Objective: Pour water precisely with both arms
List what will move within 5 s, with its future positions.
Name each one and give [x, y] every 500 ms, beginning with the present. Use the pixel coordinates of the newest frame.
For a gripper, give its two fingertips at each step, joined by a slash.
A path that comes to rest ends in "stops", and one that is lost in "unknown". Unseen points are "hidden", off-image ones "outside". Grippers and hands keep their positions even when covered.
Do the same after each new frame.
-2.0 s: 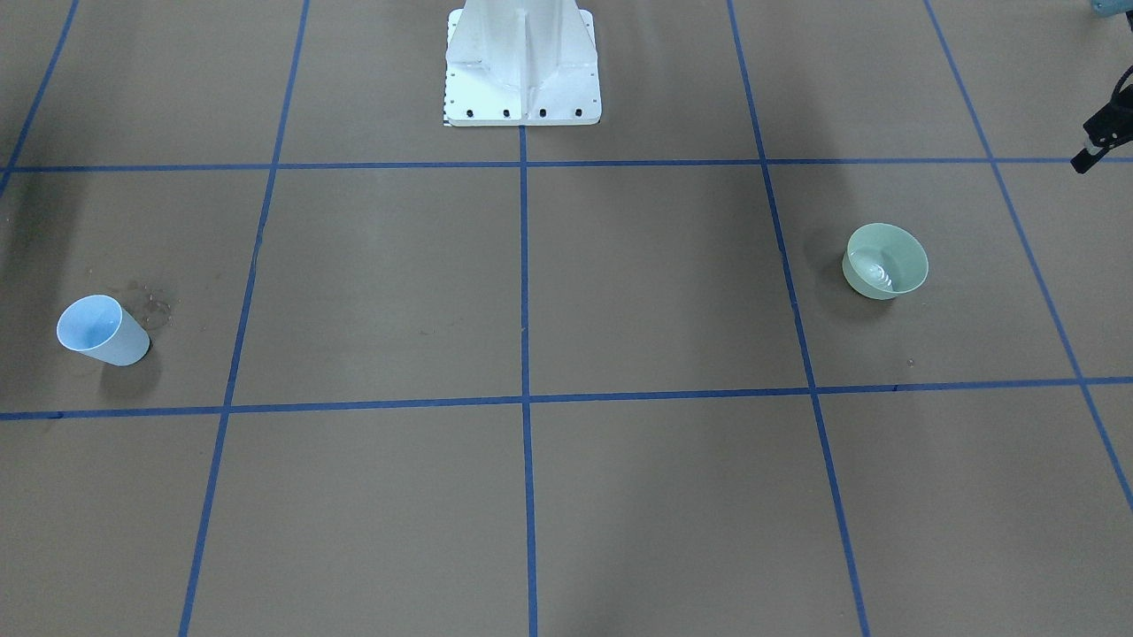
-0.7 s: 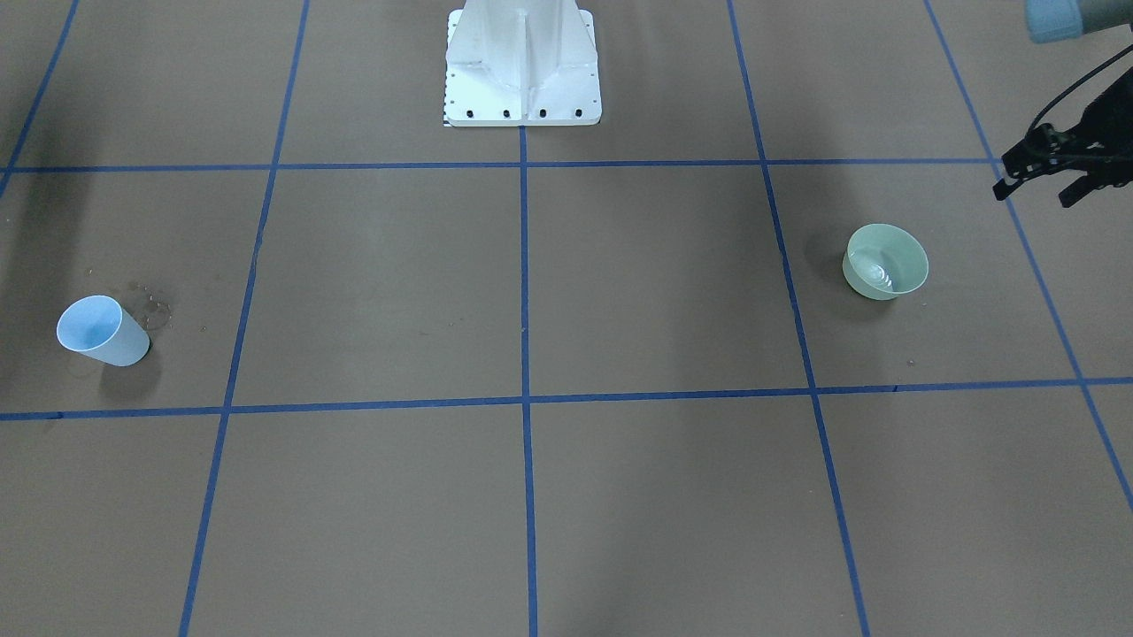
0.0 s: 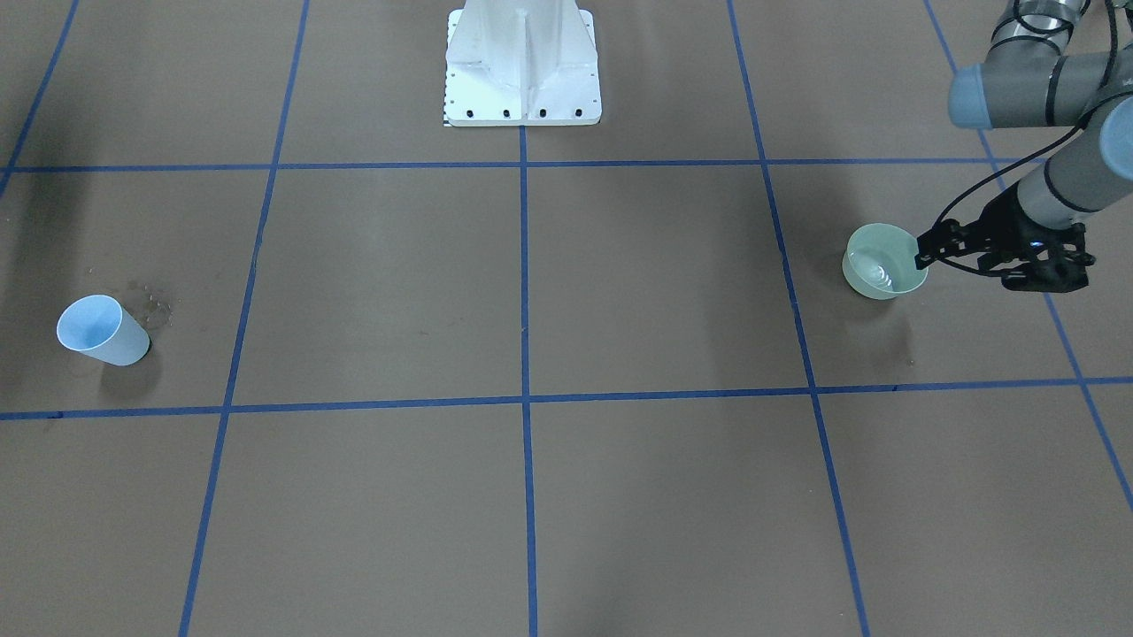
pale green bowl: [885, 262] [885, 262] [880, 264] [875, 266] [801, 278] [691, 296] [580, 313] [531, 322] [528, 325] stops
robot's left gripper: [976, 267]/[918, 264] [956, 272]/[899, 270] [945, 273]/[906, 272] [922, 272]/[918, 272] [866, 258]/[865, 258] [692, 269]/[691, 269] [582, 300]/[581, 300] [565, 318]/[564, 318] [569, 319]/[544, 320] [589, 318]/[527, 323] [590, 320]/[529, 326]
robot's right gripper: outside outside outside outside outside outside outside outside outside [79, 276]/[10, 312] [90, 286]/[25, 321]

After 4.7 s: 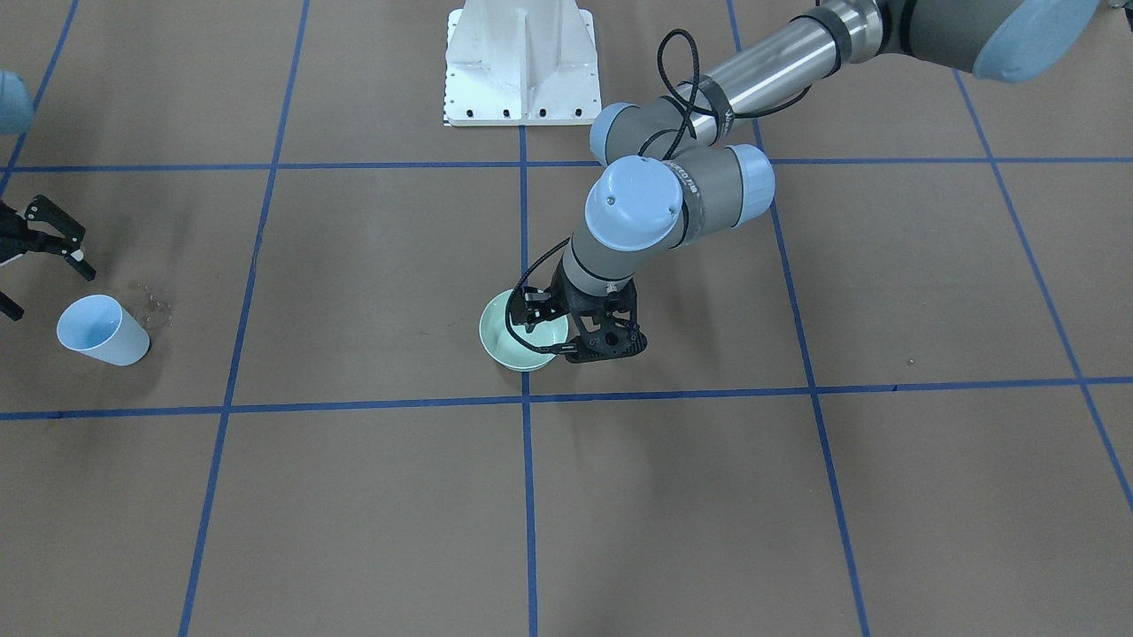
light blue cup: [103, 331] [104, 331] [105, 331] [106, 331] [121, 330] [164, 325] [286, 311] [408, 296] [473, 291] [469, 295] [465, 300]
robot's left gripper: [590, 320]/[529, 325] [590, 320]/[528, 326] [591, 320]/[529, 326] [591, 320]/[530, 326] [594, 321]/[532, 328] [595, 322]/[533, 328] [697, 334]/[635, 336] [795, 348]/[735, 345] [806, 353]/[745, 352] [807, 355]/[747, 354] [809, 362]/[750, 361]
robot's right gripper: [95, 279]/[29, 316] [102, 291]/[36, 326] [124, 298]/[56, 331] [146, 311]/[79, 344] [157, 323]/[100, 353] [184, 328]/[134, 355] [301, 327]/[247, 348] [464, 290]/[418, 303] [500, 301]/[465, 309] [484, 306]/[464, 316] [476, 301]/[467, 314]

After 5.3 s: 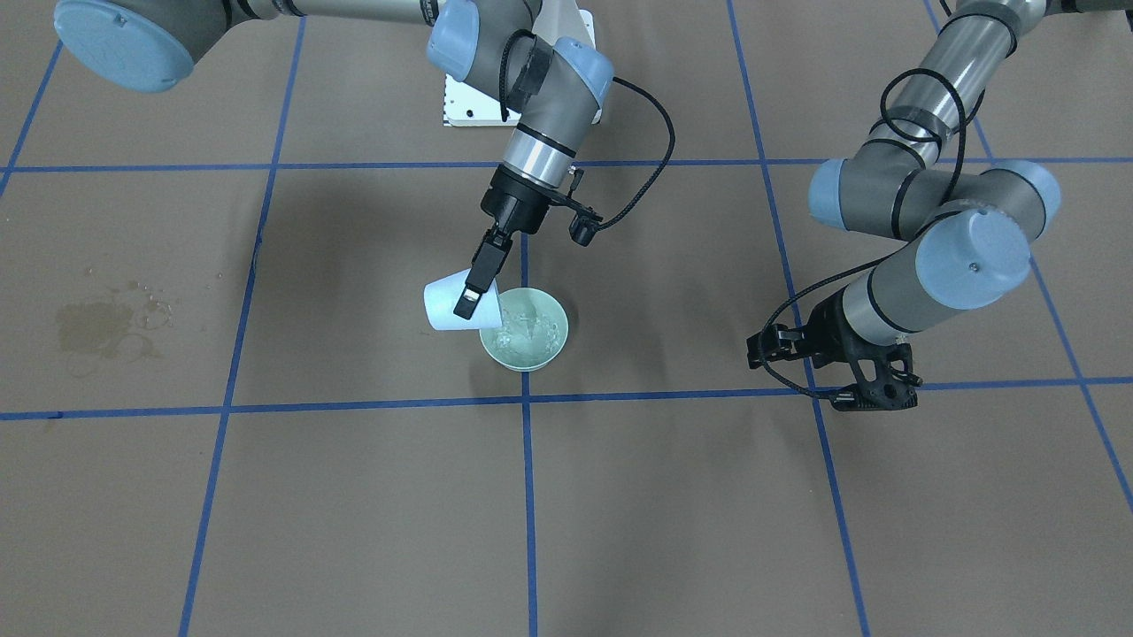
light blue cup: [462, 303] [464, 299] [462, 296] [387, 308] [312, 320] [211, 329] [105, 338] [0, 347] [1, 346] stops
robot's left gripper: [810, 362]/[751, 361] [812, 362]/[753, 361] [812, 362]/[754, 361] [809, 360]/[750, 359] [803, 356]/[743, 356] [799, 354]/[740, 353] [796, 351]/[737, 351] stops
robot's right gripper: [469, 299]/[464, 313] [456, 291]/[455, 307] [474, 292]/[466, 304] [463, 298]/[422, 304] [366, 326]/[310, 332] [188, 348]/[133, 353] [79, 362]/[27, 366] [12, 355]/outside [11, 355]/outside [18, 352]/outside [39, 337]/outside

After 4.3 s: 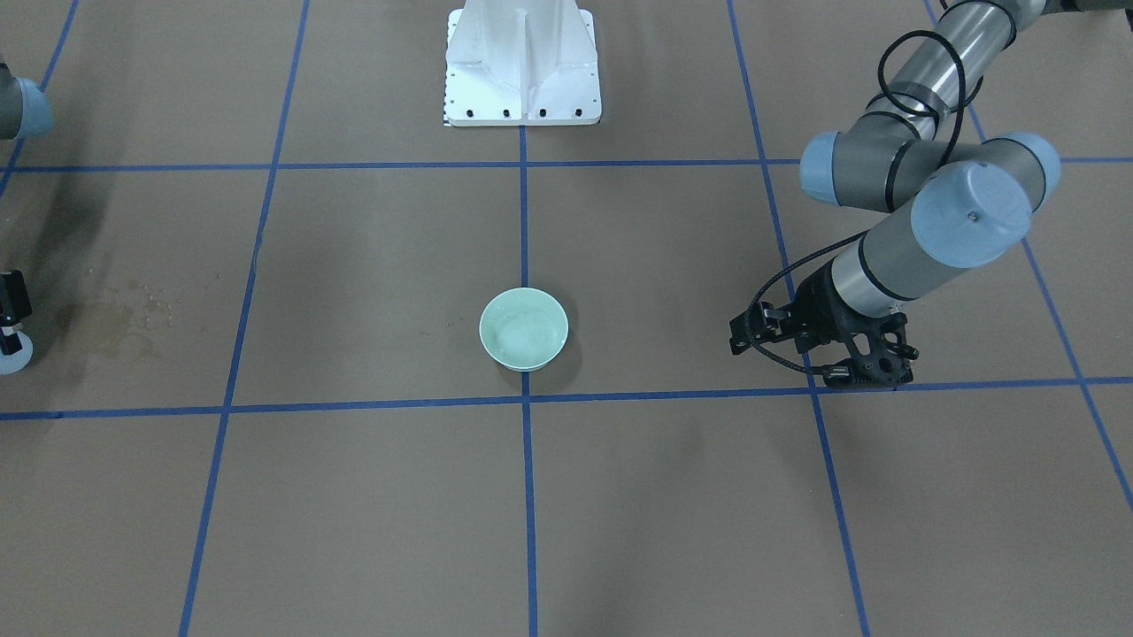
pale green bowl: [524, 329] [524, 329] [524, 329] [524, 329] [524, 329] [524, 329] [524, 329] [560, 324] [680, 305] [801, 287] [883, 280]
robot's left gripper: [793, 348]/[734, 348] [793, 347]/[733, 347] [793, 346]/[734, 346] [793, 346]/[734, 346] [734, 338]/[670, 341] [620, 309]/[558, 309] [594, 314]/[535, 313] [569, 324]/[562, 324] [667, 314]/[665, 313] [842, 294]/[841, 293] [931, 285]/[929, 284]
robot's right gripper: [15, 353]/outside [31, 344]/outside [29, 318]/outside outside outside outside outside outside stops

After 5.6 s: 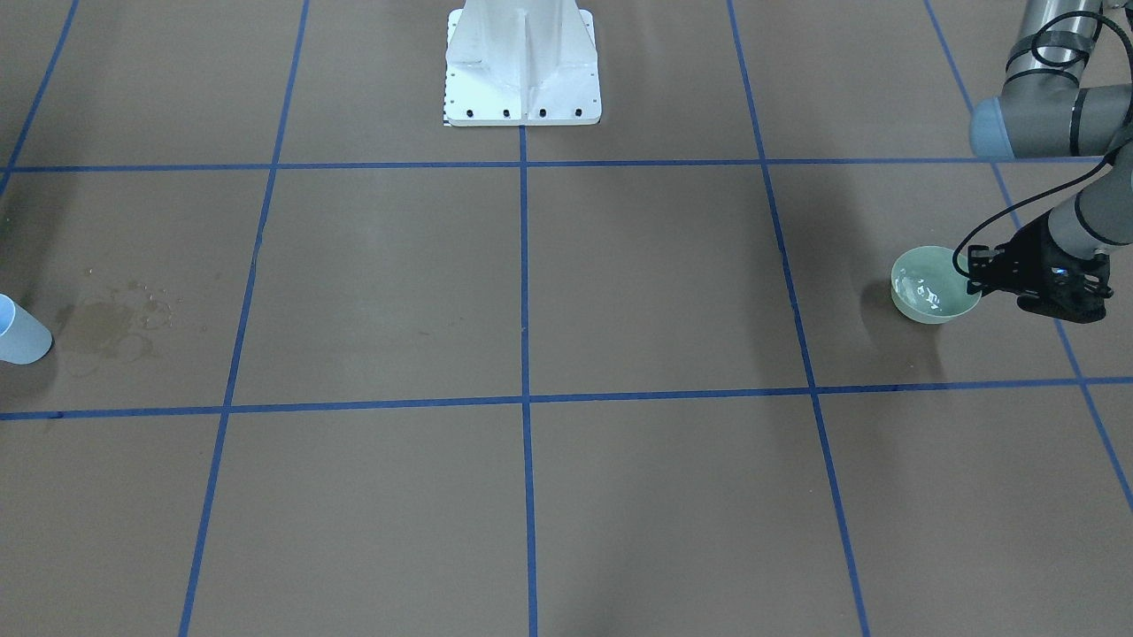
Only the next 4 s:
robot's left gripper: [973, 291]/[969, 291] [1023, 298]/[987, 289] [1107, 284]/[1044, 269] outside/[1129, 236] outside outside stops

